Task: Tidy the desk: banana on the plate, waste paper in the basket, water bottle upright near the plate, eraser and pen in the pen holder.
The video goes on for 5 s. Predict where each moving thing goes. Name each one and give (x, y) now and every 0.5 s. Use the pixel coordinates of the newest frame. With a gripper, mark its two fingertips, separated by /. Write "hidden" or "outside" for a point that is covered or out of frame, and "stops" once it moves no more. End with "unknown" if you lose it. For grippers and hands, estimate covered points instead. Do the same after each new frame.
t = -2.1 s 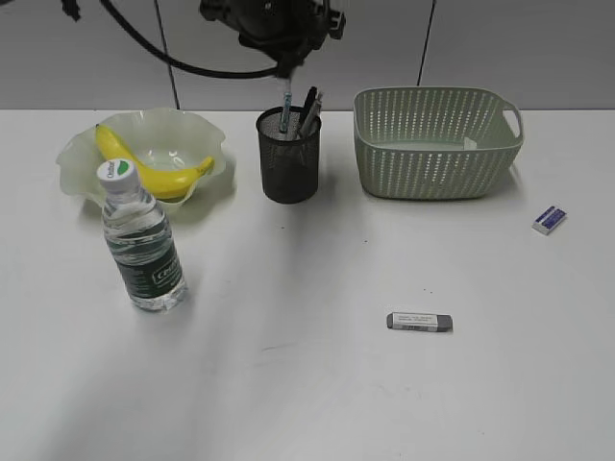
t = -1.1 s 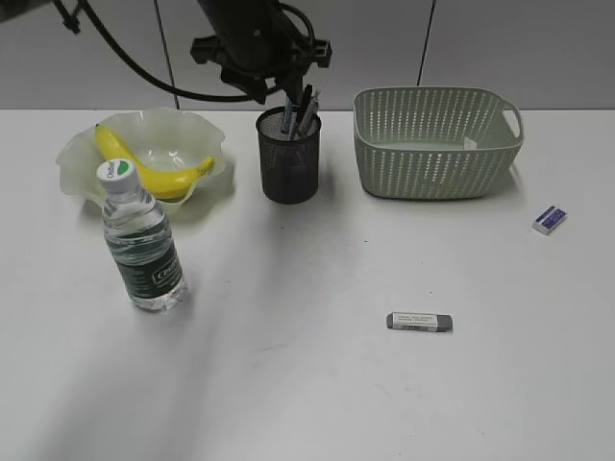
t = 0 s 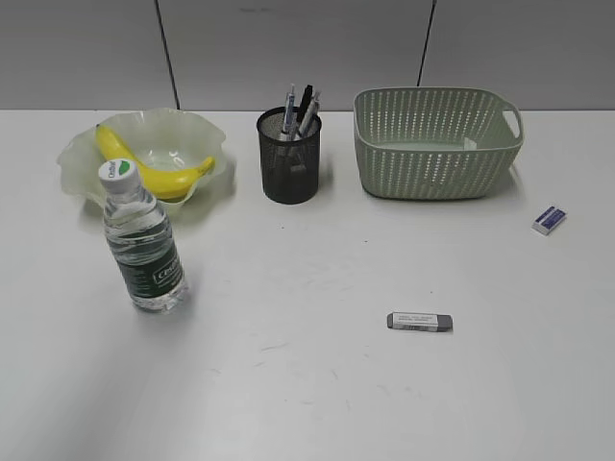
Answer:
blue and white eraser: (550, 220) (550, 220) (550, 220) (550, 220) (550, 220) (550, 220) (550, 220) (550, 220) (557, 215) (566, 209) hidden
robot's right gripper: outside outside outside (560, 160)/(610, 142) (574, 155)/outside (541, 186)/(594, 208) (540, 192)/(583, 211) (536, 210)/(574, 228) (543, 223)/(558, 230) (584, 166)/(602, 173) (461, 44)/(478, 44)

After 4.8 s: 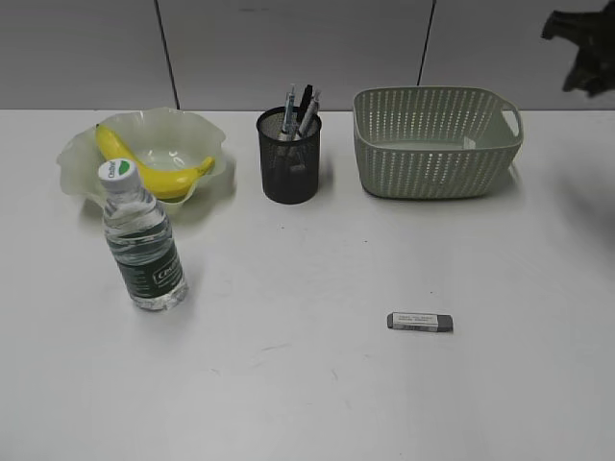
robot's left gripper: outside outside outside outside outside outside outside outside outside (24, 199)/(54, 217) (310, 199)/(326, 225)
robot's right gripper: (569, 81)/(587, 86) (359, 35)/(374, 34) (287, 84)/(302, 82) (285, 107)/(299, 106) (279, 100)/(308, 97) (346, 105)/(381, 93) (527, 223)/(568, 199) outside outside stops

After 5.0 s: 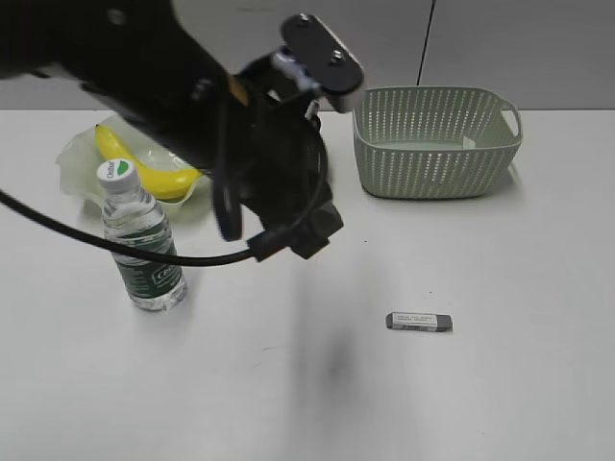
long grey eraser with white sleeve: (419, 322) (419, 322) (419, 322) (419, 322) hidden hidden (287, 85) hidden hidden hidden hidden
robot's left gripper: (310, 199)/(326, 225) (385, 228)/(399, 257) (414, 279)/(426, 311) (413, 301)/(428, 337) (413, 311)/(418, 323) (364, 113)/(371, 123) (295, 63)/(305, 66) (289, 105)/(301, 109) (280, 83)/(304, 92) (181, 48)/(207, 60) outside/(6, 32)

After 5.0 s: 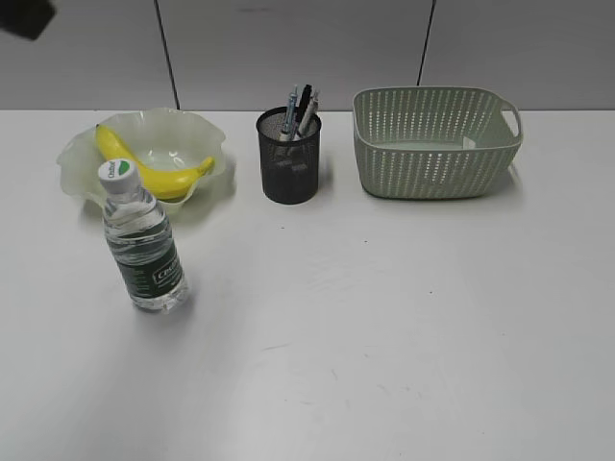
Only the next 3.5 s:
robot's left gripper: outside/(28, 18) outside stops

